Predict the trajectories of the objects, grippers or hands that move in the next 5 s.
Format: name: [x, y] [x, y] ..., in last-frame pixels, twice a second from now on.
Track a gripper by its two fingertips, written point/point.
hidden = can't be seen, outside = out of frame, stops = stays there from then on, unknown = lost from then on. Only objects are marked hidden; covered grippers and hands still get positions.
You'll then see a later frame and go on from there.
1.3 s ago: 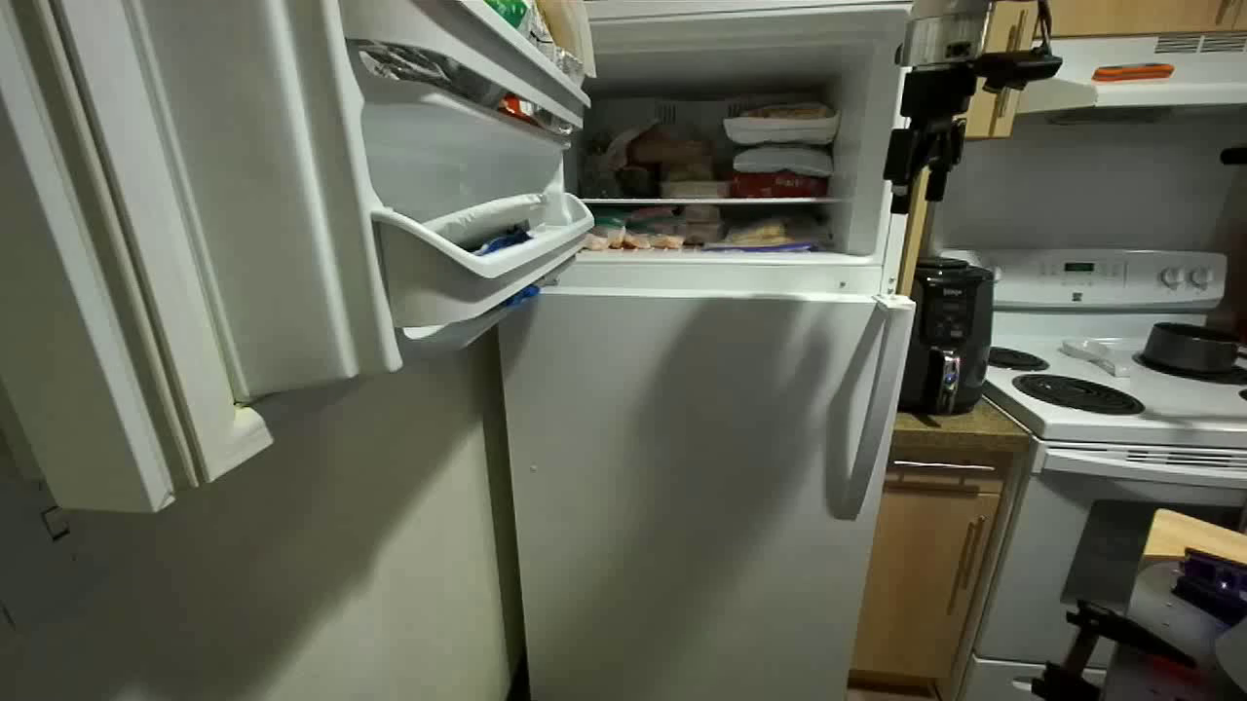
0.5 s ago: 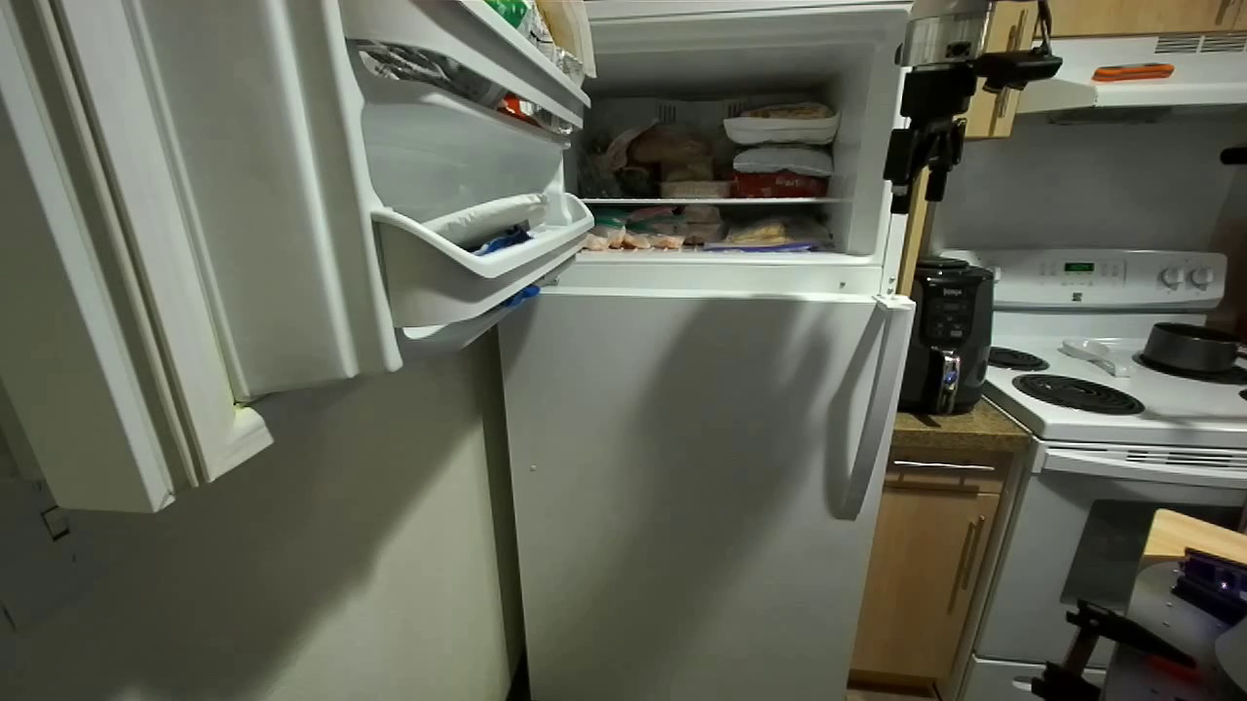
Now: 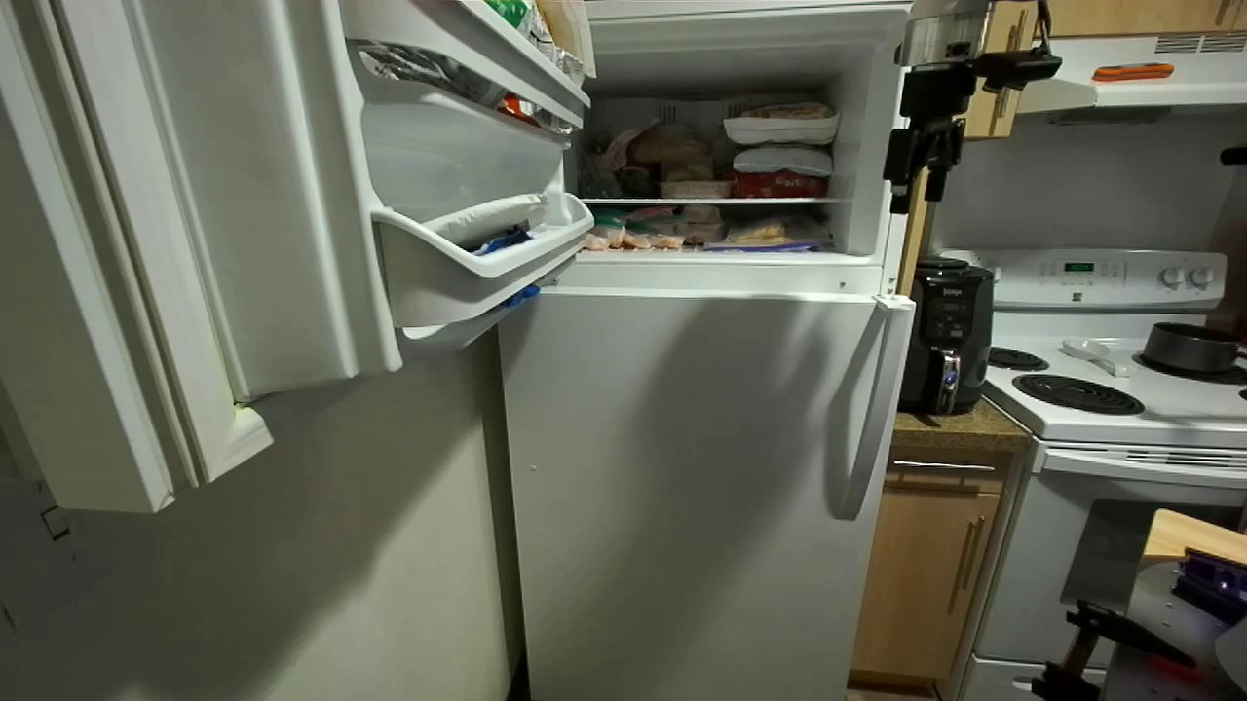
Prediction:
gripper: [933, 200]/[900, 213] [912, 193]/[882, 207] [875, 187]/[847, 200] [832, 186]/[799, 198] [796, 191]/[763, 203] [767, 201]/[735, 214] [740, 202]/[711, 217] [712, 202]/[682, 216] [697, 209]/[667, 224] stops

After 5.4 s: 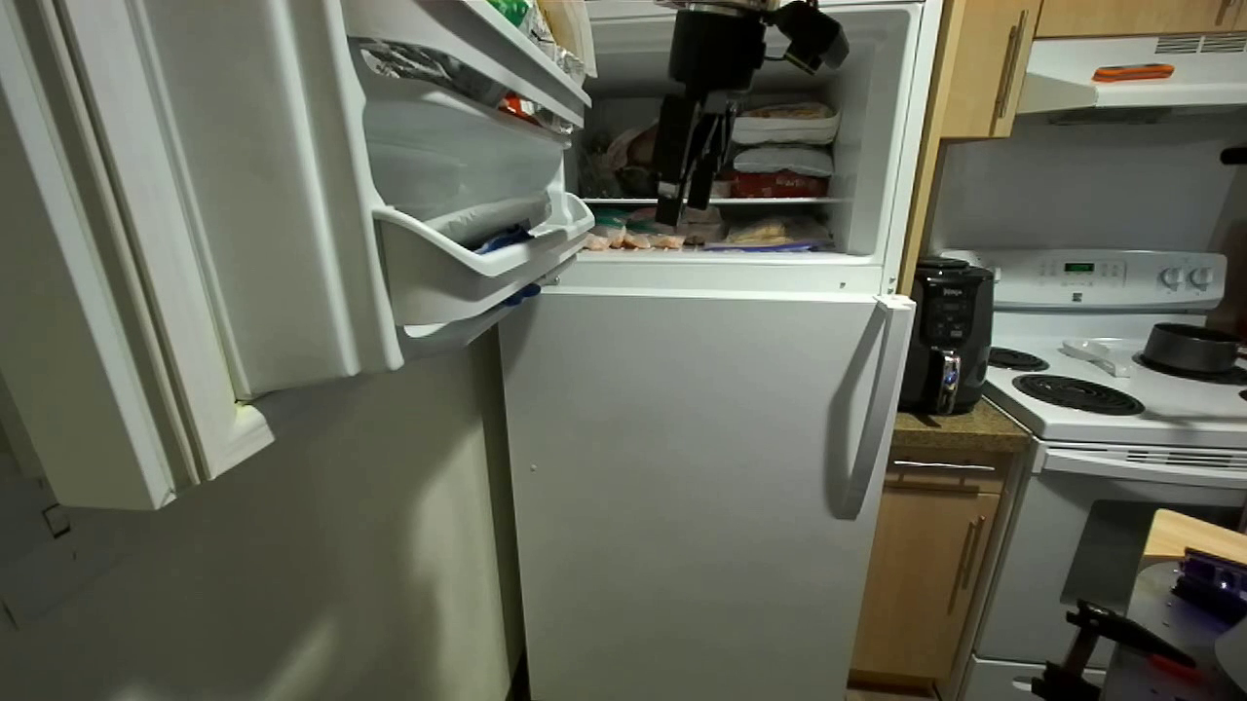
gripper: [697, 208]/[667, 223] [697, 208]/[667, 223] [697, 208]/[667, 223] [686, 195]/[655, 207] [648, 194]/[610, 202] [615, 192]/[567, 194] [610, 192]/[560, 193] [610, 192]/[560, 193] [597, 170]/[544, 166] [585, 114]/[527, 97] [576, 84]/[515, 59]

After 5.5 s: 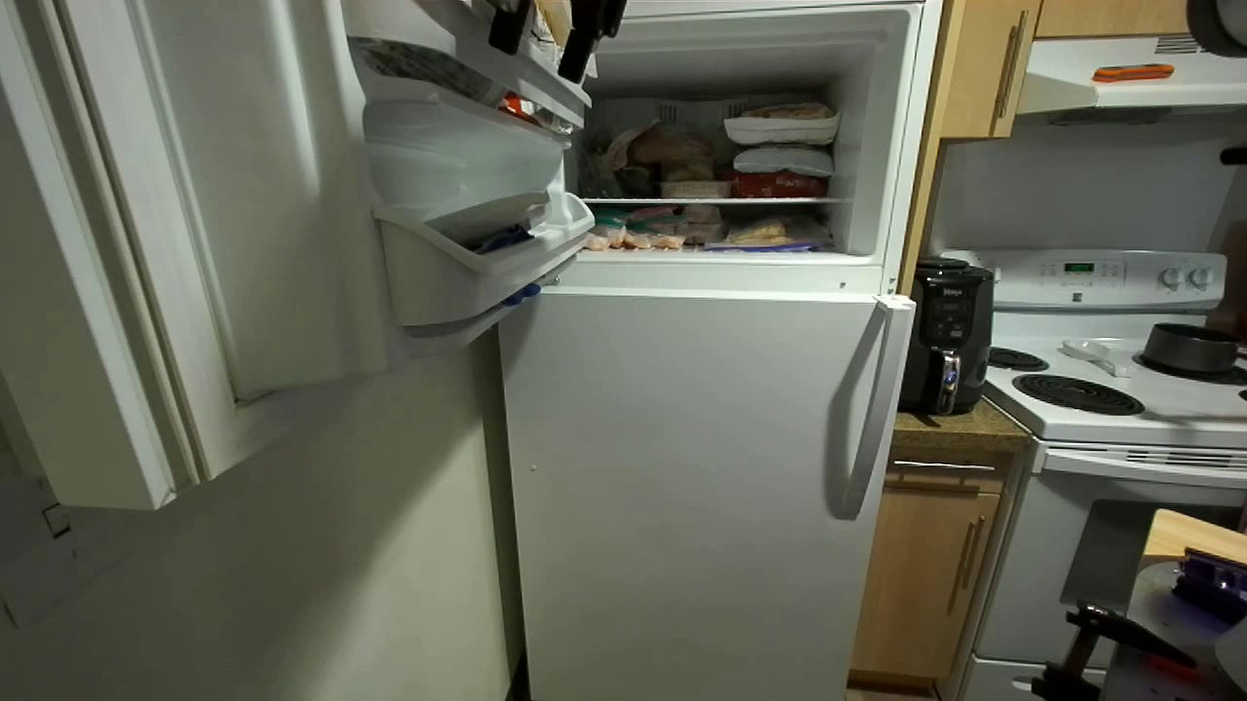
gripper: [567, 78]/[504, 52] [568, 80]/[504, 50] [569, 82]/[504, 50] [566, 79]/[503, 46] [546, 46]/outside [536, 6]/outside outside outside outside outside outside

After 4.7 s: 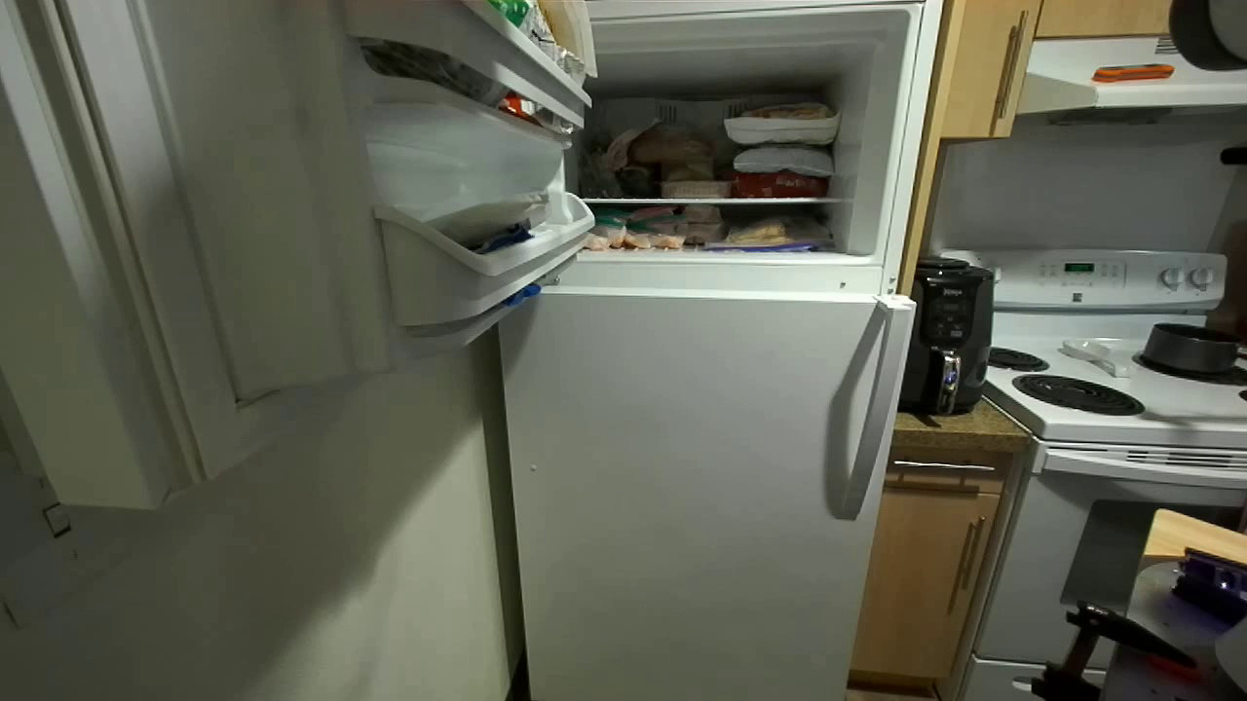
gripper: outside outside outside outside outside outside outside outside outside [1245, 53]/outside [1155, 72]/outside

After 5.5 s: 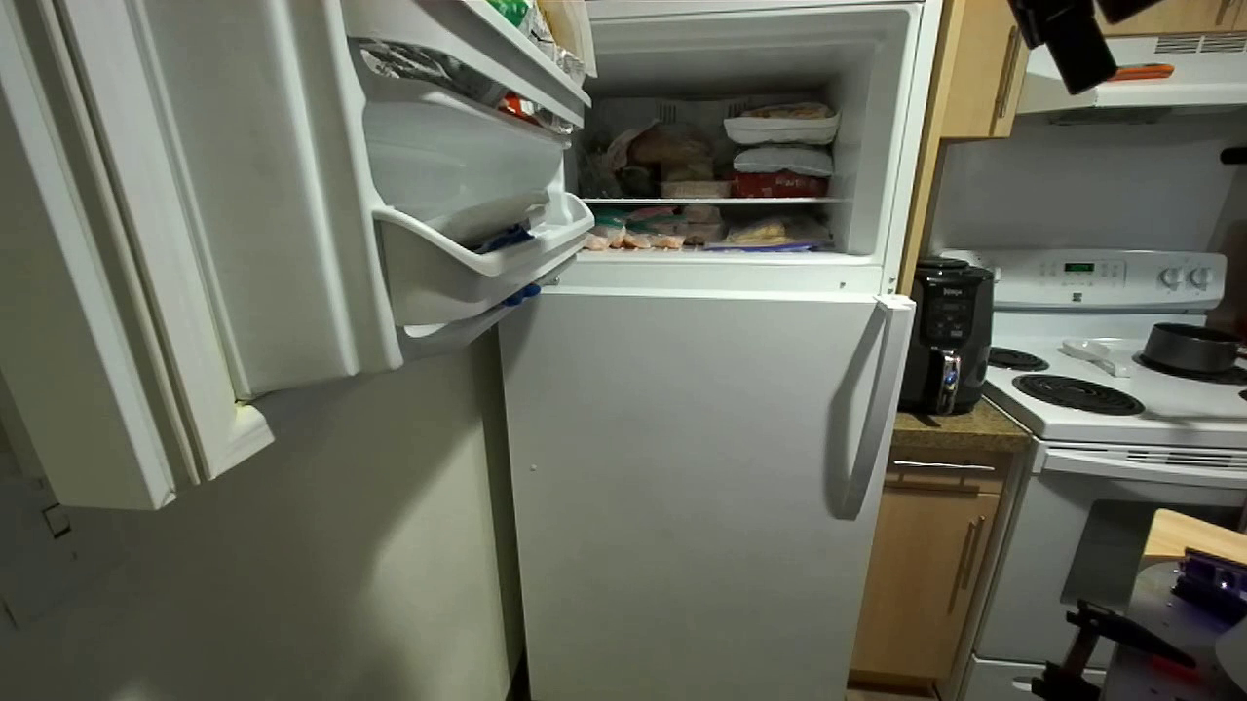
gripper: [1097, 83]/[1135, 18] [1033, 69]/[1012, 16] [990, 58]/[950, 18] [994, 37]/outside [983, 62]/[943, 21] [922, 169]/[869, 167] [884, 228]/[832, 244] [867, 248]/[810, 266] [841, 246]/[777, 256] [810, 251]/[745, 256] [774, 251]/[709, 251]

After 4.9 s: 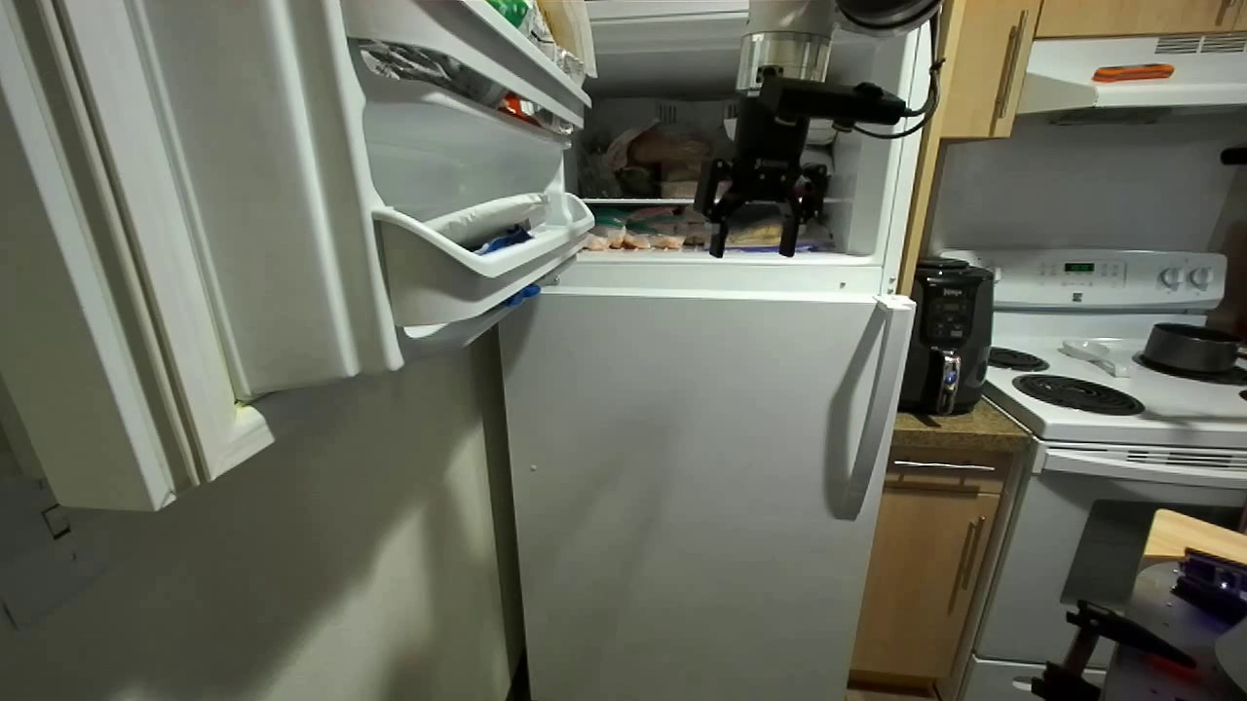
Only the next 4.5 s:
gripper: [784, 255]/[719, 256] [751, 234]/[687, 229] [724, 222]/[661, 212] [703, 228]/[643, 217] [692, 207]/[632, 192] [684, 203]/[623, 187] [683, 204]/[623, 188] [674, 218]/[614, 204] [654, 220]/[597, 208] [626, 220]/[588, 212]

